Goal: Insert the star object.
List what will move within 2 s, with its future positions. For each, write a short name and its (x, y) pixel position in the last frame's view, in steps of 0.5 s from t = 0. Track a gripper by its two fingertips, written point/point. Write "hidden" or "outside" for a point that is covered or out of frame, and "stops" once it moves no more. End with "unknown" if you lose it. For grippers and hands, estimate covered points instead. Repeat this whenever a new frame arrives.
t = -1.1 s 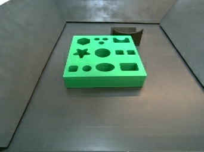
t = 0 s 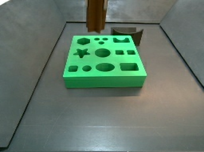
brown star peg: (96, 14) (86, 32) (81, 38) (80, 41) (84, 45)
robot gripper: (87, 6)/(105, 9) (77, 28)/(92, 31) (72, 34)/(85, 39) (71, 37)/(83, 42) (76, 40)/(88, 46)

